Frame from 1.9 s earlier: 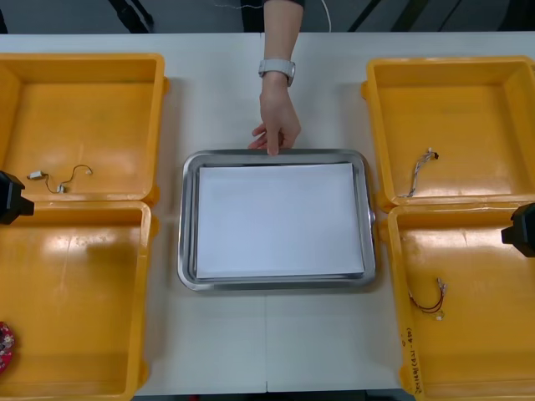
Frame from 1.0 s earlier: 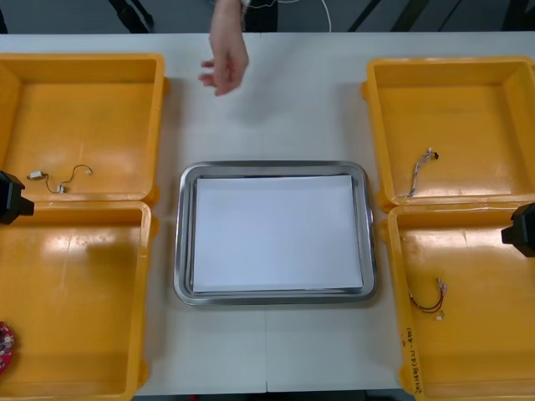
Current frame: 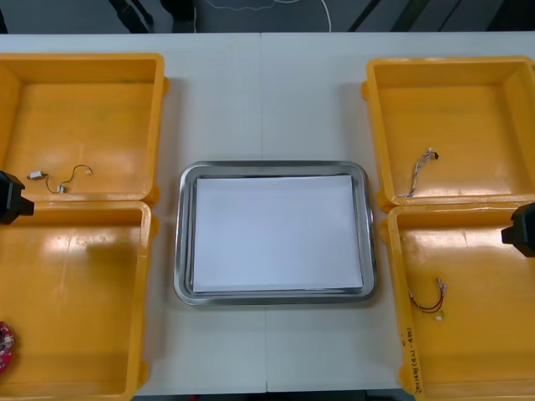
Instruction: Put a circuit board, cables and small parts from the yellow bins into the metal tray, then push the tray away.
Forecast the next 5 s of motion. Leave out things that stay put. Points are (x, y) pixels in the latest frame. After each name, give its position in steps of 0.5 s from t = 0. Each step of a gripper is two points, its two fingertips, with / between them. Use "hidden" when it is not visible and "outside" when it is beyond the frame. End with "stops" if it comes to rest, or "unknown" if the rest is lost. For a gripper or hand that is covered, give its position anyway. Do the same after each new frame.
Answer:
robot's left gripper: (35, 209)/(3, 210) (35, 209)/(3, 210) (35, 209)/(3, 210) (35, 209)/(3, 210) (35, 209)/(3, 210) (35, 209)/(3, 210) (35, 209)/(3, 210) (35, 209)/(3, 210) (39, 215)/(8, 215) (14, 205)/outside outside
robot's right gripper: (498, 239)/(532, 240) (498, 239)/(532, 240) (498, 239)/(532, 240) (498, 239)/(532, 240) (498, 239)/(532, 240) (498, 239)/(532, 240) (498, 239)/(532, 240) (498, 239)/(532, 240) (497, 245)/(530, 247) (472, 263)/(504, 271) (459, 274)/(490, 283)

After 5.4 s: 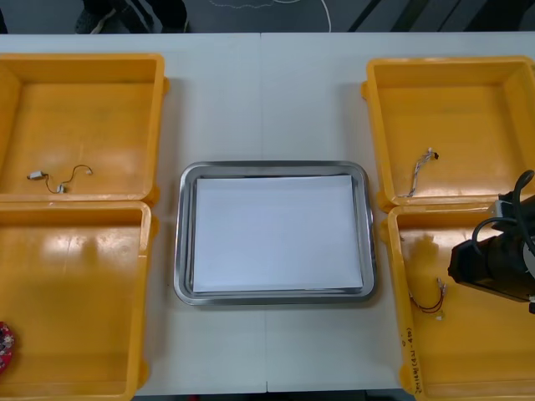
red and black cable: (421, 292) (421, 292) (421, 292) (421, 292) (419, 291) (440, 289) (458, 290) (472, 292) stops
robot's left gripper: outside outside outside outside outside (7, 340)/outside (12, 339)/outside (15, 338)/outside (15, 337)/outside (8, 334)/outside (8, 334)/outside
robot's right gripper: (446, 273)/(476, 282) (438, 279)/(465, 289) (422, 284)/(448, 295) (418, 281)/(443, 293) (428, 286)/(432, 288) (466, 296)/(470, 298) (496, 287)/(501, 289) (510, 293)/(515, 295) (502, 289)/(528, 299) (495, 284)/(528, 288) (484, 284)/(511, 272)

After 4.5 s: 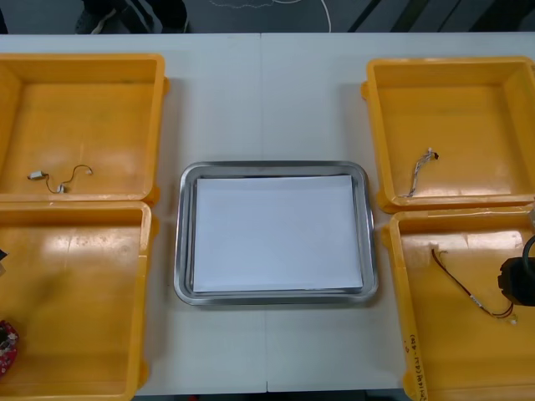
round red circuit board: (3, 348) (3, 348) (3, 348) (9, 334) (16, 321) (42, 313) (58, 313) stops
robot's left gripper: (8, 334)/outside (8, 334)/outside (11, 334)/outside (8, 331)/(1, 327) (23, 304)/(17, 299) (55, 292)/(48, 289) (68, 292)/(60, 289) (77, 294)/(55, 285) (62, 277)/(39, 269) (50, 280)/(22, 286) (37, 300)/(8, 312)
robot's right gripper: (495, 284)/(527, 286) (483, 284)/(510, 271) (485, 299)/(509, 283) (476, 307)/(498, 291) (462, 304)/(483, 289) (459, 306)/(480, 290) (455, 307)/(475, 292) (462, 293)/(465, 291) (461, 292)/(462, 291) (459, 296)/(460, 296) (469, 298)/(470, 298)

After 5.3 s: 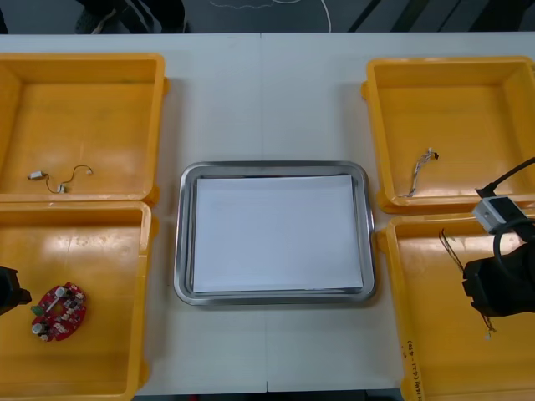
round red circuit board: (59, 312) (59, 312) (59, 312) (59, 312) (59, 312) (58, 315) (56, 321) (54, 314) (39, 300) (38, 266) (92, 239)
red and black cable: (471, 284) (445, 259) (422, 250) stops
robot's left gripper: (32, 296)/(3, 312) (41, 292)/(13, 309) (49, 291)/(22, 308) (55, 300)/(29, 317) (50, 296)/(25, 313) (44, 303)/(35, 308) (42, 306)/(39, 308) (41, 295)/(38, 297) (22, 274)/(18, 276) (14, 245)/(10, 246) (73, 209)/(69, 210)
robot's right gripper: (461, 289)/(462, 289) (433, 261)/(434, 261) (412, 254)/(413, 254) stops

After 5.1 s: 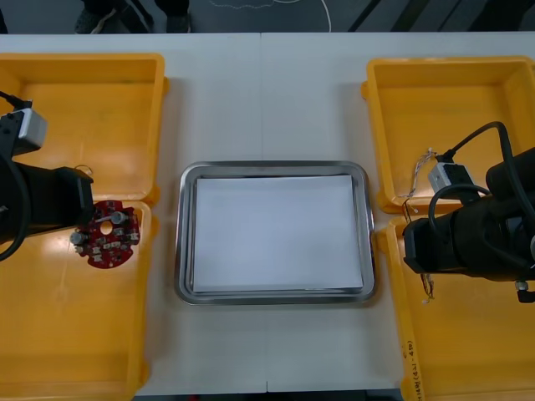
round red circuit board: (105, 234) (150, 227) (189, 232) (213, 243) (225, 257) (225, 255) (224, 254) (222, 257) stops
red and black cable: (419, 251) (419, 251) (419, 251) (419, 251) (419, 251) (419, 251) (419, 251) (419, 251) (419, 251) (419, 251) (407, 245)
robot's left gripper: (89, 207)/(85, 208) (134, 199)/(131, 199) (185, 204)/(182, 205) (203, 229)/(200, 229) (218, 234)/(215, 234) (221, 227)/(218, 227) (217, 231)/(214, 231) (213, 237)/(210, 236) (229, 237)/(202, 235) (218, 219)/(188, 218) (179, 177)/(149, 183)

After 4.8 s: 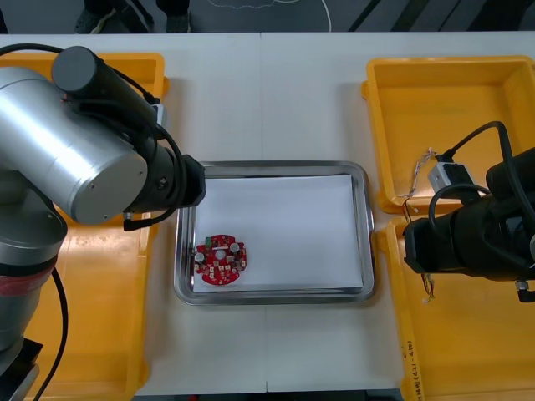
red and black cable: (419, 251) (390, 236) (349, 227) (319, 240) (308, 247) (305, 250) stops
robot's left gripper: (198, 192)/(168, 196) (142, 160)/(113, 169) (75, 156)/(46, 165) (48, 147)/(19, 157) (48, 142)/(21, 151) (45, 153)/(20, 163) (50, 161)/(25, 172) (51, 158)/(27, 168) (51, 157)/(27, 166) (53, 165)/(30, 175) (51, 168)/(36, 174)
robot's right gripper: (411, 255)/(412, 255) (384, 241)/(385, 241) (351, 235)/(351, 234) (315, 241)/(315, 240) (309, 251)/(309, 250) (306, 254)/(306, 253) (304, 257)/(304, 256) (302, 270)/(303, 243) (315, 264)/(317, 236) (360, 202)/(370, 176) (419, 149)/(437, 125)

